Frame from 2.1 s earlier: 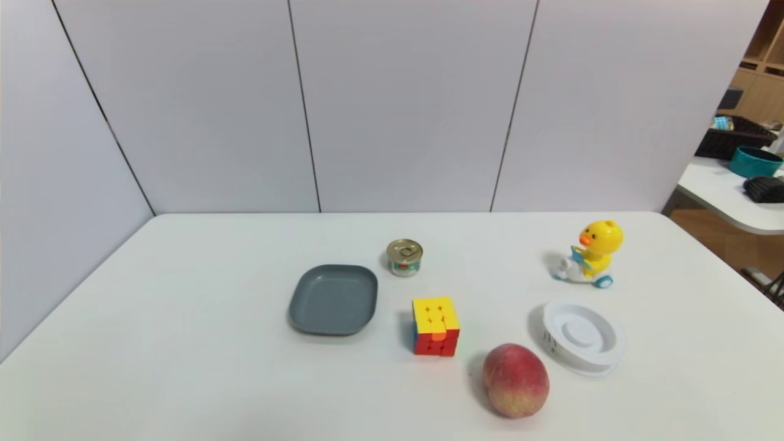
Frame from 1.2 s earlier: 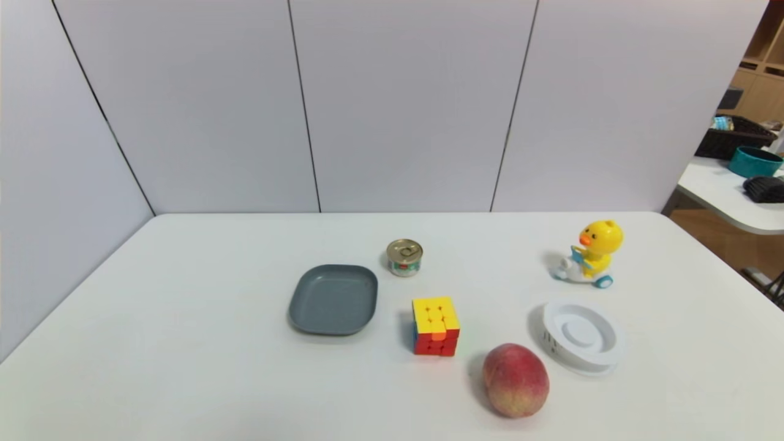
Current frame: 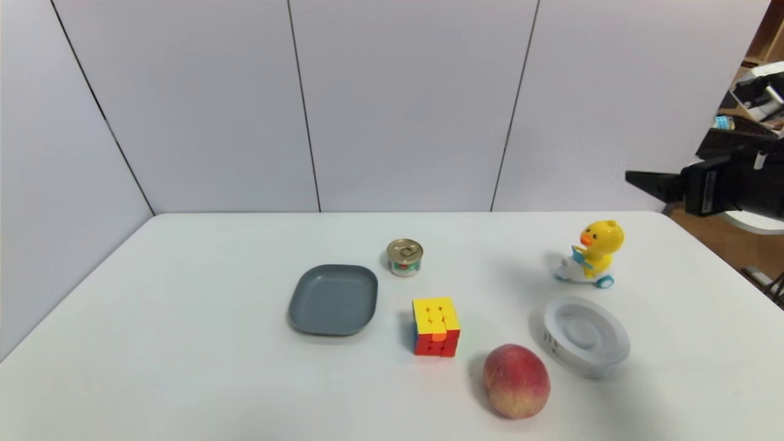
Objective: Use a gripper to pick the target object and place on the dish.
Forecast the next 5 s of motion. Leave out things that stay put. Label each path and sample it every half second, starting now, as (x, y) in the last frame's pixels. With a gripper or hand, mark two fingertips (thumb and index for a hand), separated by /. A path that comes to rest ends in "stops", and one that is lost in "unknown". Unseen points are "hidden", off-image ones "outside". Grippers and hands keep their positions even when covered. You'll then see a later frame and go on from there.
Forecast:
robot's right gripper: (642, 167)/(721, 146) (661, 202)/(738, 182) (670, 275)/(745, 259) (642, 297)/(703, 285) (648, 308)/(694, 292) (644, 296)/(687, 278) (617, 279)/(656, 258) (604, 273)/(641, 251) (596, 270)/(632, 249) (591, 266)/(626, 246) (586, 260)/(621, 241)

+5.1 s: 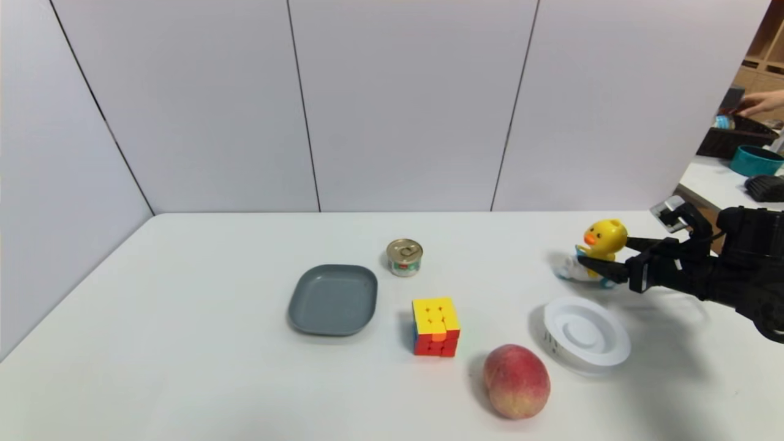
yellow toy duck on scooter: (595, 255) (595, 255) (595, 255) (595, 254) (594, 253) (592, 252) (589, 251) (586, 250) (586, 248) stops
human hand: (741, 114)/(729, 113) (730, 113)/(719, 111) (719, 111)/(709, 109) (722, 101)/(713, 96) (730, 82)/(723, 74) outside outside outside outside outside outside
robot's right gripper: (584, 259)/(620, 241) (575, 255)/(609, 236) (571, 253)/(605, 236) (565, 253)/(598, 237) (566, 249)/(601, 235) (562, 252)/(599, 240) (559, 253)/(595, 240) (560, 241)/(597, 232) (560, 242)/(595, 233) (567, 239)/(583, 235) (564, 239)/(581, 234)

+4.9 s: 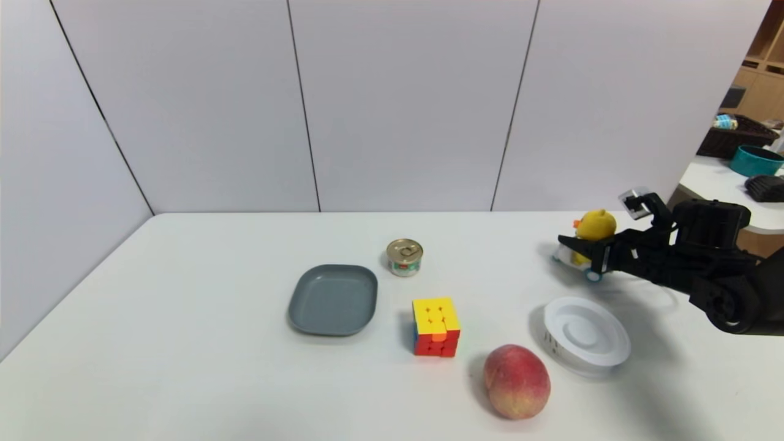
yellow toy duck on scooter: (588, 244) (580, 237) (577, 222) (565, 189) (550, 159) (502, 146) (427, 154) (356, 201) (324, 248) (319, 273) (319, 275)
robot's right gripper: (564, 240)/(581, 235) (572, 233)/(578, 231) (570, 218)/(578, 215) (561, 185)/(570, 181) (537, 154)/(545, 149) (493, 142)/(503, 136) (403, 150)/(413, 143) (334, 199)/(344, 190) (306, 248)/(316, 240) (312, 271)/(320, 263) (317, 271)/(325, 263)

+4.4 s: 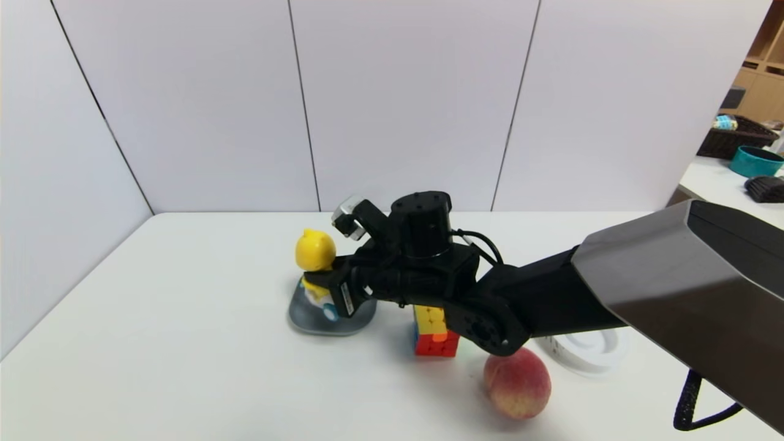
robot's right gripper: (310, 271)/(319, 262) (317, 270)/(325, 262) (314, 273)/(327, 261) (309, 281)/(337, 254) (311, 238)/(350, 204) (498, 133)/(545, 97) (696, 7)/outside outside outside stops

